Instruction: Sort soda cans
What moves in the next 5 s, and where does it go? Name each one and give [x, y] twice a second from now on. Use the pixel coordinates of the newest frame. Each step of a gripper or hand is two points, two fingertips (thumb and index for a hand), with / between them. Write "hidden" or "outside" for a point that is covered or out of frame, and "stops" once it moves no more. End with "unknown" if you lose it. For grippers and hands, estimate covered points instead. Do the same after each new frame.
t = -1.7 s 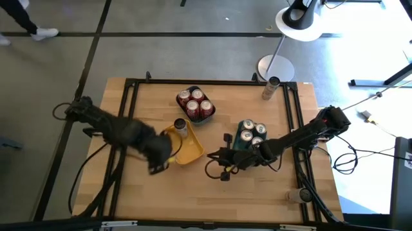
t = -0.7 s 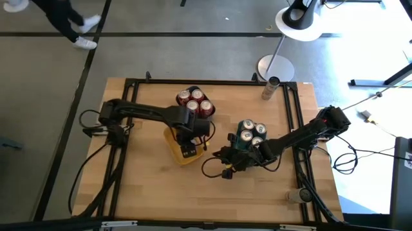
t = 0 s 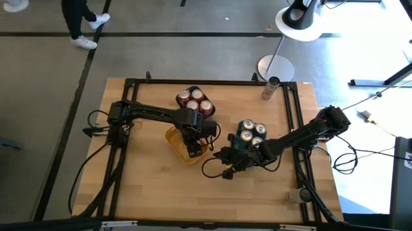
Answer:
hand on the left: outside outside outside outside outside outside [180, 20]/[177, 24] [205, 34]/[201, 38] [239, 62]/[236, 65] [263, 76]/[258, 78] [342, 104]/[335, 104]
robot's left gripper: [190, 138]/[193, 148] [192, 136]/[196, 150] [190, 128]/[194, 142] [162, 124]/[169, 138] [171, 135]/[176, 142] [176, 135]/[179, 139] [179, 133]/[182, 136] [179, 134]/[182, 137] [176, 131]/[178, 135] [177, 129]/[179, 133] [179, 129]/[181, 133]
robot's right gripper: [214, 155]/[214, 154] [214, 155]/[214, 154] [214, 155]/[214, 154] [214, 155]/[214, 155] [214, 150]/[214, 149] [210, 151]/[210, 151] [210, 150]/[210, 150] [209, 150]/[210, 150] [231, 157]/[231, 157] [257, 173]/[258, 169] [299, 192]/[302, 174]

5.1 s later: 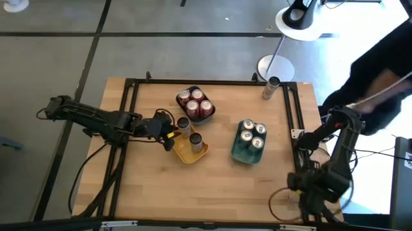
slim silver can with black top: [299, 196] hidden hidden hidden hidden hidden hidden [257, 189] [232, 180] [206, 171] [202, 162]
robot's left gripper: [179, 129]/[181, 133] [179, 129]/[181, 133] [179, 129]/[181, 133] [179, 129]/[181, 133] [179, 129]/[181, 133] [179, 128]/[181, 132] [179, 129]/[181, 133] [180, 138]/[182, 143] [181, 153]/[182, 158] [188, 163]/[188, 168] [193, 160]/[193, 165]
robot's right gripper: [302, 196]/[304, 177] [306, 210]/[307, 189] [297, 211]/[299, 191] [297, 209]/[299, 190] [301, 203]/[303, 184] [303, 203]/[304, 189] [292, 204]/[294, 192] [254, 190]/[256, 178] [217, 171]/[218, 159] [210, 169]/[211, 156] [200, 165]/[201, 152]

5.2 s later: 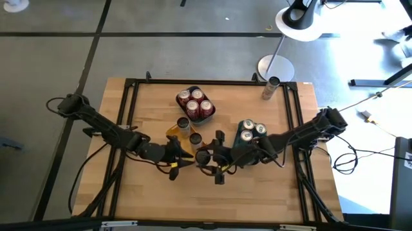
yellow tray: [187, 142] [187, 143] [187, 143] [187, 143] [187, 143] [188, 144] [189, 145] [191, 147] stops
slim silver can with black top: [184, 126] [184, 127] [184, 127] [184, 127] [184, 127] [184, 127] [184, 130] [184, 134] stops
slim silver can with black top: [196, 142] [196, 142] [196, 142] [196, 142] [196, 142] [196, 142] [201, 142] [206, 142] [209, 142] [206, 145] [204, 144]
robot's left gripper: [194, 157]/[194, 162] [174, 147]/[175, 152] [164, 128]/[168, 131] [166, 126]/[169, 128] [166, 124]/[172, 128] [167, 133]/[171, 136] [170, 146]/[175, 148] [170, 149]/[174, 152] stops

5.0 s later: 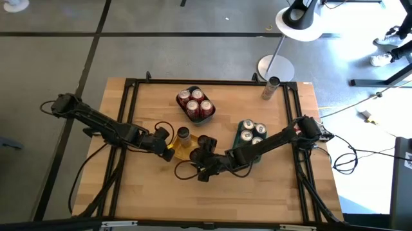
slim silver can with black top: [270, 88] [270, 88] [270, 88] [270, 88] [270, 88] [270, 88] [270, 88] [270, 88] [270, 88] [268, 87] [250, 88]
robot's right gripper: [191, 163]/[195, 150] [194, 162]/[197, 149] [203, 157]/[206, 142] [229, 123]/[235, 110] [254, 85]/[265, 77] [263, 74]/[278, 65] [269, 77]/[283, 70] [268, 81]/[282, 75] [265, 86]/[278, 80] [267, 85]/[276, 81] [253, 80]/[261, 74]

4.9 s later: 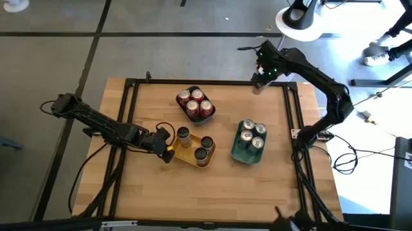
slim silver can with black top: [262, 83] [217, 104] [192, 144] [190, 145] [188, 147] [186, 148] [185, 149] [185, 149] [185, 149] [184, 148] [180, 146]
robot's left gripper: [170, 148]/[174, 152] [170, 148]/[174, 152] [164, 146]/[167, 151] [154, 139]/[157, 144] [155, 135]/[158, 140] [156, 136]/[159, 141] [156, 136]/[159, 141] [156, 135]/[159, 140] [157, 151]/[158, 157] [160, 164]/[160, 171] [166, 157]/[168, 162]
robot's right gripper: [261, 81]/[269, 76] [225, 100]/[230, 90] [200, 141]/[201, 129] [181, 148]/[182, 135] [191, 151]/[193, 139] [190, 151]/[192, 139] [188, 154]/[191, 141] [187, 154]/[190, 139] [215, 153]/[219, 137] [222, 153]/[224, 142] [215, 148]/[218, 139]

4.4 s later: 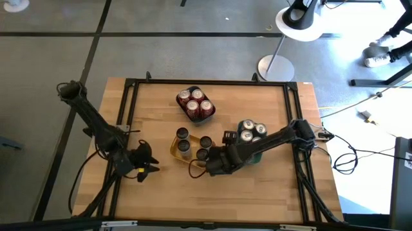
yellow tray: [192, 150] [188, 150] [184, 149] [180, 149] [181, 147] [181, 145] stops
slim silver can with black top: [183, 137] [182, 135] [181, 133] [180, 132] [184, 131] [188, 130] stops
slim silver can with black top: [206, 145] [201, 147] [196, 149] [191, 151] [188, 151] stops
slim silver can with black top: [202, 157] [195, 158] [188, 159] [182, 160] [177, 157] [173, 154] stops
slim silver can with black top: [185, 149] [181, 147] [177, 145] [174, 142] [175, 139] [177, 136] stops
robot's left gripper: [159, 163]/[159, 169] [165, 158]/[168, 163] [167, 154]/[171, 158] [162, 143]/[166, 147] [161, 137]/[167, 140] [161, 130]/[167, 134] [161, 134]/[166, 138] [157, 138]/[162, 142] stops
robot's right gripper: [225, 154]/[226, 142] [217, 148]/[220, 138] [209, 153]/[212, 143] [199, 160]/[202, 150] [193, 165]/[196, 155] [190, 165]/[192, 154] [193, 162]/[196, 152] [197, 159]/[200, 148] [232, 164]/[237, 154] [265, 157]/[271, 148] [269, 154]/[273, 145]

